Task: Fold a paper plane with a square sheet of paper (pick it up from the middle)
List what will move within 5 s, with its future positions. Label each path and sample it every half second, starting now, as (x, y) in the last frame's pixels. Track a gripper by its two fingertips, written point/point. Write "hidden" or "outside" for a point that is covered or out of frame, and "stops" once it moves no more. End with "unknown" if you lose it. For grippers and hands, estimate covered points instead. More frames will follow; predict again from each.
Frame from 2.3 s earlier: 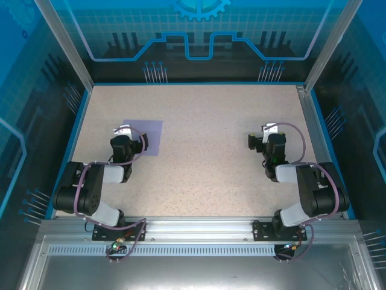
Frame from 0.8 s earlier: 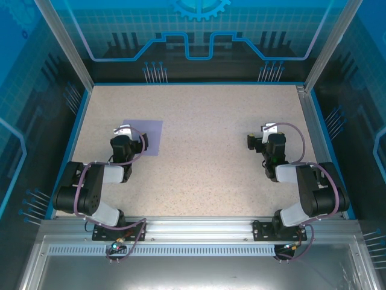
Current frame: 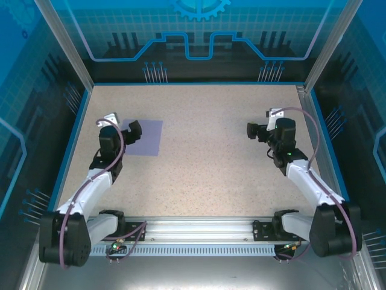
purple square paper sheet: (140, 137) (140, 137) (142, 138) (160, 143) (182, 150) (182, 150) (196, 153) (210, 157) (212, 158) stops
robot's left gripper: (113, 130)/(134, 123) (132, 132)/(149, 124) (144, 142)/(160, 132) (168, 148)/(182, 137) (180, 148)/(196, 138) (140, 161)/(156, 150) (147, 164)/(162, 155) (158, 165)/(173, 158) stops
robot's right gripper: (252, 124)/(274, 123) (237, 136)/(254, 140) (221, 139)/(238, 143) (219, 141)/(237, 145) (213, 151)/(229, 155) (176, 148)/(192, 149) (191, 154)/(206, 156) (212, 158)/(229, 161) (207, 153)/(223, 156) (206, 157)/(225, 158) (203, 159)/(224, 157)

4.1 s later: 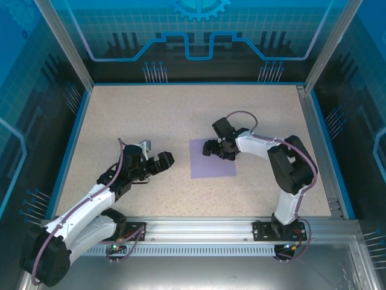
robot's right gripper: (207, 154)/(223, 157) (205, 153)/(225, 153) (204, 161)/(223, 159) (201, 166)/(219, 159) (200, 162)/(220, 159) (200, 165)/(220, 163) (201, 164)/(219, 162) (199, 164)/(218, 162) (197, 167)/(217, 163) (201, 166)/(216, 164) (202, 164)/(206, 164)

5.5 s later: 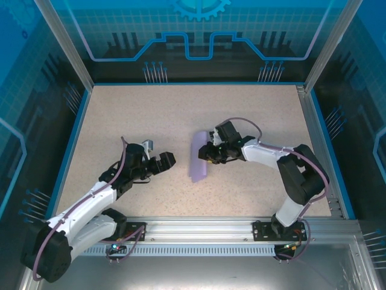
purple square paper sheet: (200, 156) (202, 162) (204, 162) (205, 163) (205, 162) (203, 162) (200, 158) (199, 159) stops
robot's left gripper: (159, 165)/(174, 159) (168, 168)/(182, 161) (189, 168)/(199, 164) (199, 168)/(205, 166) (199, 169)/(204, 167) (197, 169)/(201, 167) (184, 161)/(191, 158) (183, 162)/(190, 159) (187, 167)/(192, 164) stops
robot's right gripper: (199, 157)/(203, 159) (202, 163)/(210, 167) (206, 163)/(216, 166) (207, 164)/(217, 167) (206, 163)/(216, 166) (205, 165)/(211, 167) (201, 159)/(205, 161) (196, 160)/(201, 162) (197, 161)/(206, 165) (198, 162)/(208, 166) (201, 160)/(212, 164)

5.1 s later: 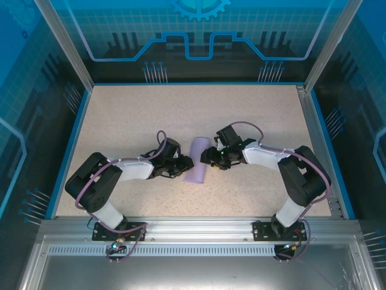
robot's left gripper: (188, 168)/(193, 166) (185, 162)/(191, 158) (177, 160)/(184, 157) (177, 162)/(185, 158) (179, 163)/(187, 160) (190, 160)/(191, 160) (192, 162)/(192, 162) stops
robot's right gripper: (202, 161)/(212, 165) (203, 164)/(212, 167) (202, 165)/(212, 167) (202, 166)/(213, 168) (202, 166)/(213, 168) (202, 166)/(213, 168) (202, 166)/(213, 168) (201, 165)/(213, 167) (203, 158)/(205, 159) (204, 166)/(206, 167) (205, 167)/(206, 167)

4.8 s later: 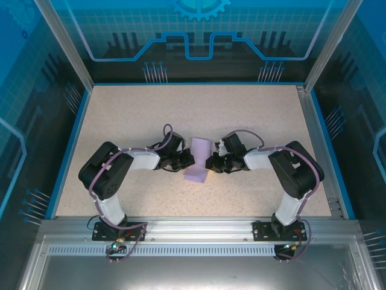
robot's right gripper: (205, 167)/(207, 168) (203, 167)/(204, 168) (204, 171)/(205, 171) (201, 176)/(203, 176) (202, 176)/(203, 176) (201, 180)/(203, 180) (202, 181)/(203, 182) (206, 163)/(208, 164) (207, 161)/(208, 161) (208, 160)/(209, 161) (207, 154)/(208, 155)

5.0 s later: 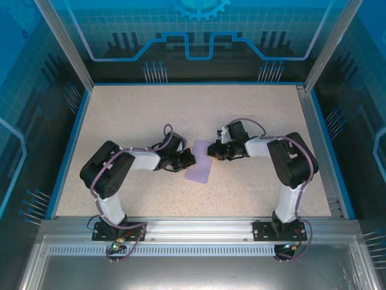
robot's right gripper: (207, 154)/(208, 155) (210, 151)/(211, 152) (212, 149)/(213, 150) (211, 144)/(213, 145) (212, 146)/(214, 147) (212, 146)/(214, 147) (213, 146)/(215, 147) (215, 140)/(218, 142) (210, 161)/(213, 162) (202, 168)/(205, 169) (202, 182)/(205, 183)

